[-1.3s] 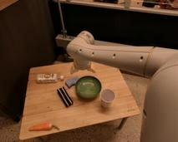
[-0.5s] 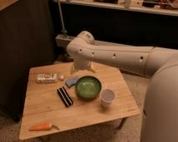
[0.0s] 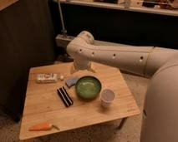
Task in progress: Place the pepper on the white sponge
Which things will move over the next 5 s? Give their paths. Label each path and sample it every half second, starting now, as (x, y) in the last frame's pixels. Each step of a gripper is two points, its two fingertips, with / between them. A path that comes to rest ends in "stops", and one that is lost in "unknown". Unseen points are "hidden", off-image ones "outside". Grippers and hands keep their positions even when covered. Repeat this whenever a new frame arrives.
robot's right gripper: (73, 72)/(93, 71) (71, 73)/(91, 70) (58, 88)/(75, 78) (53, 95)/(70, 81) (47, 100)/(60, 83) (36, 116)/(47, 95) (36, 118)/(44, 96) (32, 132)/(34, 108) (32, 139)/(33, 115) (37, 140)/(38, 116) (42, 139)/(44, 117)

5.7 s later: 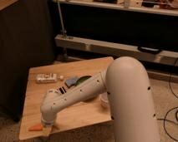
orange pepper: (43, 127) (41, 129) (41, 113) (40, 96) (41, 95) (46, 87) (56, 73) (56, 73) (66, 66) (74, 58) (74, 60)
robot's right gripper: (43, 135)/(45, 120) (43, 129)/(44, 126) (41, 116)/(41, 115) (43, 95)/(44, 94) (44, 93)/(45, 92) (49, 85)/(49, 84) (59, 71)/(59, 70) (59, 70)/(58, 69) (69, 64)/(69, 63) (78, 56)/(77, 55) (77, 58)/(77, 57)

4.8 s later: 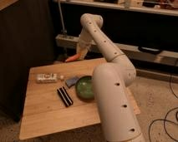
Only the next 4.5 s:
orange pepper: (76, 57) (73, 63) (71, 68) (70, 71) (71, 73) (72, 75) (72, 77) (72, 78) stops
robot's right gripper: (78, 56)/(78, 55) (75, 62)/(74, 61) (72, 67)/(72, 67) (73, 67)/(72, 67) (74, 70)/(73, 69) (74, 72)/(73, 71) (75, 75)/(74, 74) (75, 76)/(75, 75) (76, 78)/(73, 74) (77, 81)/(71, 71)

